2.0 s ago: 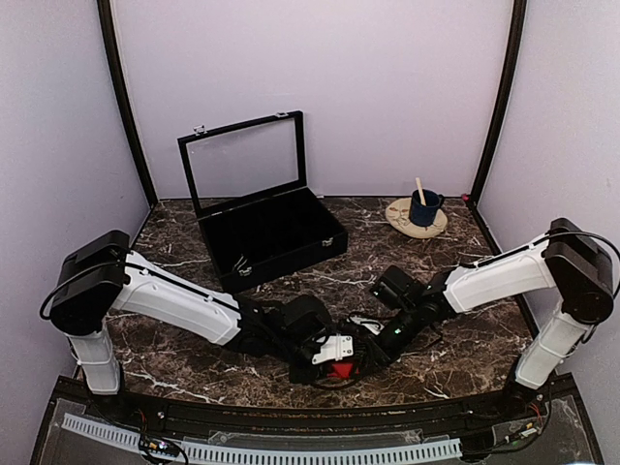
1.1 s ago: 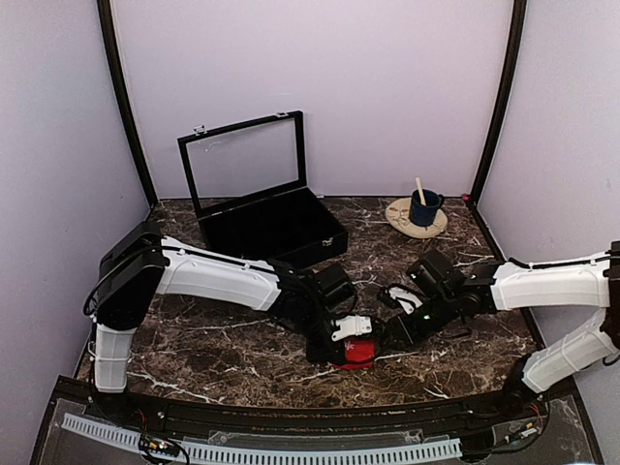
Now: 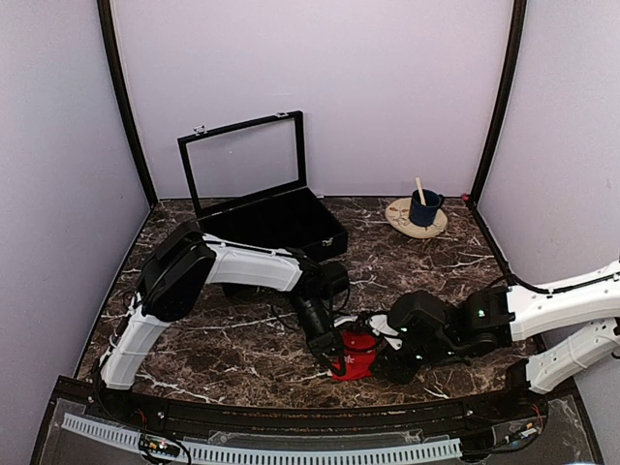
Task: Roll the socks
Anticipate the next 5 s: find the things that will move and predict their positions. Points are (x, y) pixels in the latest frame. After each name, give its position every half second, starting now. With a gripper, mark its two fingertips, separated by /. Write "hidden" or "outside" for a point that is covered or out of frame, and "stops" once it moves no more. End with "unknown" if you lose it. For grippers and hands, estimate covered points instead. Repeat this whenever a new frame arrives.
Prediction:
red socks: (354, 356) (353, 357) (353, 357) (353, 357) (353, 358) (352, 359) (355, 360) (360, 360) (367, 360) (370, 364) (373, 367)
robot's left gripper: (340, 374)/(341, 375) (340, 373)/(341, 374) (340, 373)/(340, 373) (340, 373)/(340, 373) (339, 372)/(340, 374) (333, 366)/(336, 368) (321, 349)/(326, 353) (312, 339)/(318, 346) (330, 347)/(334, 361) (343, 355)/(344, 372) (354, 356)/(353, 374)
robot's right gripper: (370, 369)/(383, 355) (362, 383)/(372, 365) (354, 382)/(363, 362) (354, 383)/(360, 366) (356, 376)/(357, 374) (354, 376)/(355, 374) (355, 373)/(356, 371) (363, 371)/(364, 369) (367, 371)/(368, 371) (370, 373)/(371, 373) (369, 376)/(370, 375)

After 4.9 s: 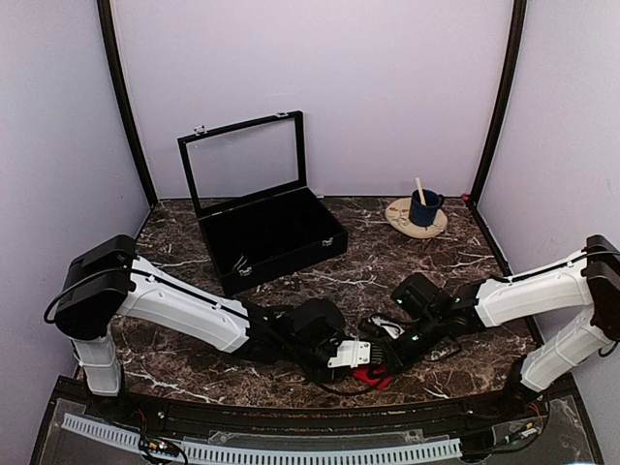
red socks: (373, 367) (374, 369) (374, 371) (369, 364) (357, 352) (346, 347) hidden (347, 352) (349, 356) stops
robot's left gripper: (353, 355)/(351, 373) (361, 365)/(360, 377) (361, 376)/(360, 379) (355, 372)/(355, 374) (338, 360)/(339, 363) (330, 363)/(331, 366) (335, 360)/(336, 369) (338, 363)/(338, 365) (342, 371)/(342, 373) (336, 372)/(336, 373) (333, 372)/(334, 373)
robot's right gripper: (369, 375)/(370, 375) (370, 378)/(371, 378) (370, 380)/(376, 378) (372, 369)/(384, 366) (371, 346)/(379, 344) (357, 341)/(360, 340) (351, 340)/(354, 340) (350, 341)/(354, 340) (355, 334)/(365, 331) (374, 333)/(387, 329) (392, 327)/(405, 324)

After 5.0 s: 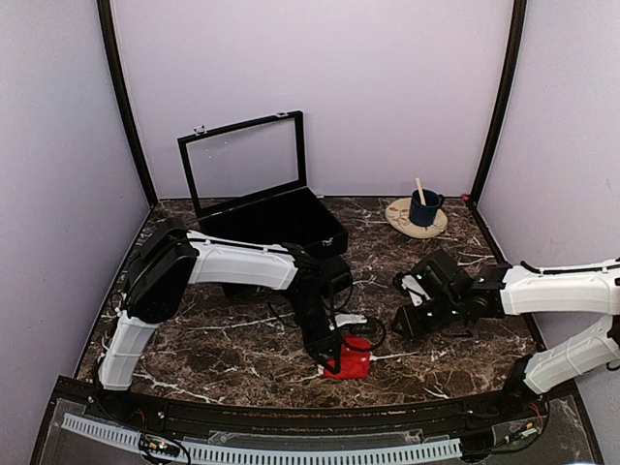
robot's left gripper: (333, 372)/(334, 373) (334, 369)/(334, 370) (334, 370)/(335, 370) (334, 370)/(335, 370) (334, 370)/(335, 370) (334, 370)/(335, 370) (333, 369)/(334, 369) (322, 355)/(325, 356) (315, 335)/(319, 337) (308, 334)/(312, 339) (325, 345)/(328, 355)
robot's right gripper: (392, 328)/(405, 324) (387, 359)/(400, 351) (364, 390)/(375, 376) (347, 394)/(356, 373) (345, 382)/(352, 361) (348, 377)/(351, 366) (348, 375)/(349, 371) (343, 373)/(345, 370) (346, 369)/(348, 367) (351, 366)/(352, 365) (355, 368)/(357, 367)

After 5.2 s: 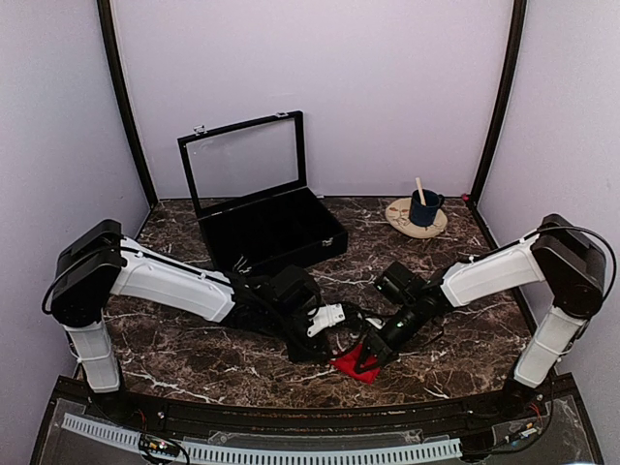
red socks: (356, 362) (358, 368) (359, 372) (360, 374) (361, 374) (361, 374) (332, 376) (336, 379) (345, 369) stops
robot's left gripper: (328, 345)/(331, 357) (341, 350)/(341, 366) (344, 366)/(342, 383) (350, 362)/(346, 378) (353, 367)/(351, 376) (348, 368)/(348, 371) (321, 371)/(321, 374) (328, 387)/(328, 390) (336, 376)/(336, 378) (338, 373)/(339, 374) (338, 370)/(339, 370)
robot's right gripper: (356, 371)/(358, 370) (357, 374)/(358, 374) (358, 377)/(359, 377) (360, 378)/(361, 378) (361, 378)/(362, 378) (360, 375)/(366, 375) (359, 357)/(369, 355) (375, 338)/(388, 334) (390, 320)/(405, 316) (398, 339)/(415, 332) (390, 360)/(407, 349)

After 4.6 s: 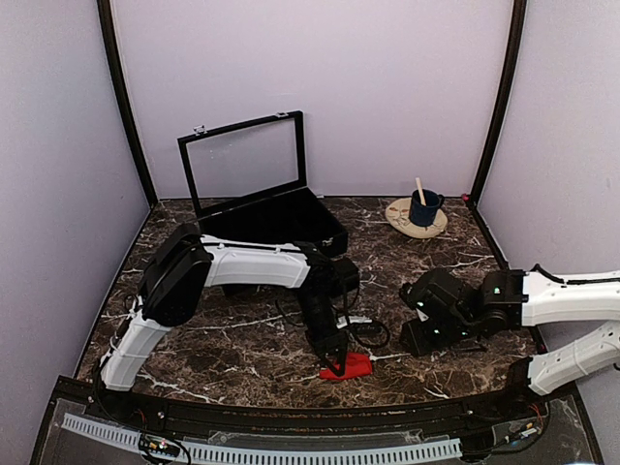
robot's left gripper: (338, 372)/(339, 373) (338, 369)/(339, 370) (337, 369)/(338, 370) (337, 370)/(338, 370) (337, 369)/(337, 369) (336, 368)/(336, 369) (334, 366)/(335, 366) (329, 348)/(331, 349) (323, 337)/(326, 337) (303, 323)/(307, 326) (307, 329)/(311, 336)
robot's right gripper: (401, 341)/(418, 335) (385, 368)/(401, 354) (357, 393)/(369, 365) (352, 388)/(357, 357) (355, 376)/(359, 351) (357, 374)/(358, 361) (356, 369)/(357, 366) (351, 364)/(352, 362) stops

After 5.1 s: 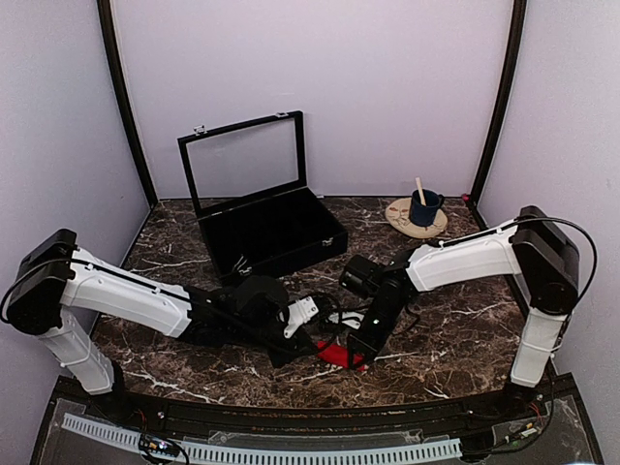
red socks: (341, 356) (340, 359) hidden hidden hidden hidden hidden (348, 364) (343, 358) (317, 314) (286, 262)
robot's left gripper: (310, 340)/(314, 348) (323, 354)/(326, 365) (335, 353)/(336, 369) (335, 352)/(336, 370) (334, 357)/(333, 376) (341, 356)/(339, 374) (342, 366)/(342, 369) (341, 366)/(340, 370) (337, 362)/(338, 366) (313, 342)/(315, 344) (280, 255)/(283, 255)
robot's right gripper: (351, 367)/(352, 365) (349, 370)/(350, 369) (348, 372)/(348, 371) (347, 373)/(348, 372) (346, 375)/(347, 374) (348, 377)/(349, 376) (351, 378)/(352, 377) (349, 373)/(357, 370) (359, 349)/(370, 346) (360, 328)/(372, 326) (357, 319)/(370, 317)

